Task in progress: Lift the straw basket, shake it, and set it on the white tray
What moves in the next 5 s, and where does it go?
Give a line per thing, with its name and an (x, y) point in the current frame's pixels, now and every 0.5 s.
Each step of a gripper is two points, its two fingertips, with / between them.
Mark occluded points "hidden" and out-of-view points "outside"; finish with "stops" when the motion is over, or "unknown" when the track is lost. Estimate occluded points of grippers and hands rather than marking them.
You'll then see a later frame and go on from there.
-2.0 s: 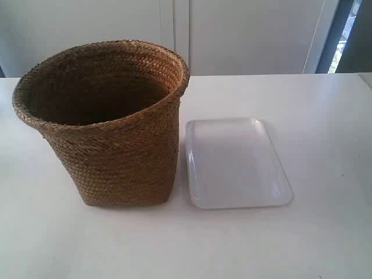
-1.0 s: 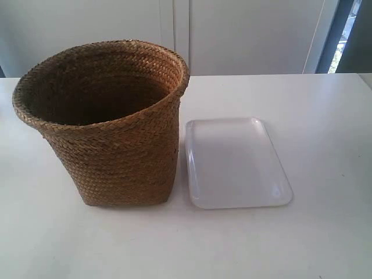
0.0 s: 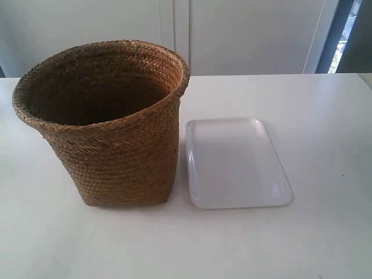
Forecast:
robot's left gripper: outside outside outside outside outside outside outside outside (13, 73)/(16, 72) (24, 69)/(26, 69) (18, 63)/(20, 63)
robot's right gripper: outside outside outside outside outside outside (336, 2)/(336, 2) (264, 15)/(264, 15) (252, 18)/(253, 18) (234, 18)/(235, 18) (211, 27)/(219, 29)

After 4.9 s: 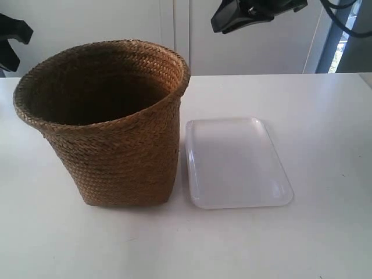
woven straw basket: (107, 120) (107, 120) (107, 120) (107, 120) (107, 120) (107, 120) (108, 120) (107, 120) (108, 120) (111, 119) (105, 99)
robot's left gripper: (19, 63)/(21, 63) (20, 71)/(52, 63) (26, 82)/(62, 73) (27, 82)/(63, 74) (27, 82)/(63, 74) (31, 89)/(66, 80) (35, 95)/(70, 86) (37, 101)/(72, 93) (45, 109)/(79, 101) (56, 106)/(70, 102) (52, 83)/(64, 79)
robot's right gripper: (212, 28)/(219, 29) (204, 26)/(230, 29) (203, 31)/(238, 35) (179, 33)/(214, 49) (160, 59)/(195, 70) (160, 68)/(195, 75) (171, 71)/(207, 76) (158, 78)/(194, 82) (159, 85)/(194, 87) (171, 87)/(182, 88) (171, 78)/(177, 77)

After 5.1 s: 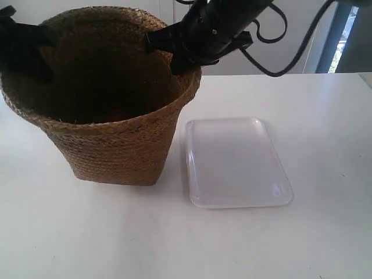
woven straw basket: (103, 94) (106, 103) (106, 103) (111, 100) (112, 100) (109, 103) (109, 102) (108, 98) (106, 95) (107, 70) (106, 88)
red cylinder blocks: (118, 134) (127, 151) (133, 148) (139, 144) (139, 143) (131, 147) (130, 146) (136, 144) (135, 149) (149, 94) (124, 147)
robot's left gripper: (46, 77)/(57, 73) (50, 86)/(62, 83) (41, 87)/(53, 85) (40, 80)/(51, 77) (49, 89)/(60, 86) (47, 85)/(58, 83) (47, 86)/(58, 84) (33, 64)/(45, 62) (36, 72)/(48, 70) (30, 13)/(41, 10) (45, 48)/(56, 47)
robot's right gripper: (171, 73)/(177, 73) (178, 103)/(185, 101) (183, 99)/(190, 97) (192, 87)/(199, 86) (190, 86)/(197, 85) (187, 97)/(194, 96) (187, 101)/(194, 99) (190, 76)/(197, 74) (191, 98)/(198, 96) (184, 44)/(192, 43) (189, 89)/(196, 88)

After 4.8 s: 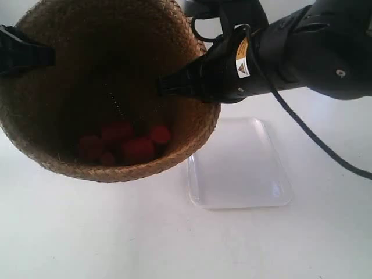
woven straw basket: (106, 86) (106, 91) (105, 96) (107, 104) (108, 109) (108, 112) (109, 113) (109, 113) (108, 99) (106, 106) (106, 104)
red cylinder blocks: (125, 145) (123, 151) (122, 156) (127, 162) (130, 166) (131, 168) (132, 169) (131, 170) (134, 141) (126, 157) (124, 162)
robot's left gripper: (45, 49)/(56, 47) (50, 66)/(61, 64) (42, 58)/(53, 56) (42, 75)/(53, 72) (42, 81)/(53, 78) (43, 83)/(54, 80) (48, 88)/(59, 85) (48, 90)/(59, 87) (44, 66)/(56, 65) (46, 76)/(57, 75) (48, 79)/(59, 78)
robot's right gripper: (189, 88)/(196, 86) (191, 100)/(198, 98) (187, 99)/(194, 97) (190, 102)/(197, 101) (191, 107)/(197, 105) (186, 111)/(193, 109) (187, 112)/(194, 111) (185, 116)/(191, 114) (188, 98)/(195, 96) (185, 116)/(191, 114) (185, 115)/(192, 113)

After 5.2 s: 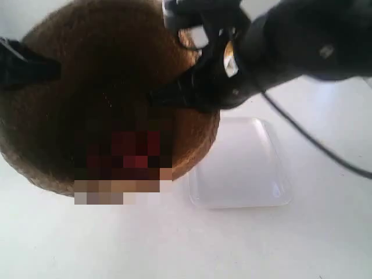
woven straw basket: (106, 97) (104, 99) (97, 97) (95, 92) (93, 99) (88, 64) (82, 77) (84, 90) (91, 99) (167, 66) (230, 78)
red cylinder blocks: (126, 157) (125, 154) (124, 143) (118, 153) (114, 160) (121, 83) (114, 111) (119, 99) (118, 157) (183, 121) (236, 139)
robot's left gripper: (50, 56)/(61, 56) (49, 72)/(60, 71) (33, 62)/(44, 61) outside (35, 66)/(46, 64) outside (19, 62)/(30, 59) outside (27, 62)/(38, 59) (78, 5)/outside (186, 60)/(195, 54)
robot's right gripper: (184, 100)/(191, 98) (184, 104)/(191, 102) (180, 99)/(187, 97) (170, 35)/(178, 33) (173, 93)/(180, 92) (155, 11)/(163, 10) (166, 97)/(173, 95) (156, 17)/(165, 15) (172, 95)/(179, 93) (233, 29)/(241, 28) (295, 52)/(302, 50)

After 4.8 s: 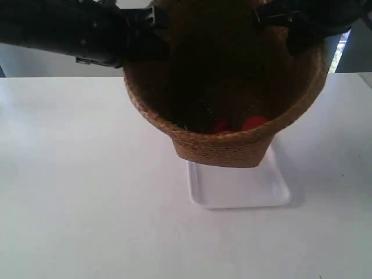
woven straw basket: (225, 73) (238, 87) (242, 92) (242, 95) (242, 96) (244, 97) (248, 97) (249, 97) (244, 100) (241, 100) (239, 101)
red cylinder blocks: (231, 135) (242, 145) (245, 149) (245, 150) (245, 152) (245, 153) (246, 153) (246, 153) hidden hidden hidden
robot's left gripper: (166, 48)/(175, 41) (187, 73)/(196, 66) (188, 81)/(197, 75) (189, 85)/(198, 79) (190, 88)/(198, 82) (188, 88)/(199, 81) (183, 93)/(212, 76) (182, 92)/(212, 76) (179, 93)/(213, 76) (171, 84)/(216, 62) (110, 27)/(156, 5)
robot's right gripper: (287, 53)/(294, 51) (290, 66)/(296, 64) (289, 71)/(294, 69) (289, 74)/(294, 72) (288, 75)/(294, 73) (283, 77)/(298, 72) (269, 79)/(304, 67) (276, 62)/(313, 48) (289, 31)/(330, 17) (289, 31)/(331, 16) (288, 27)/(329, 13)

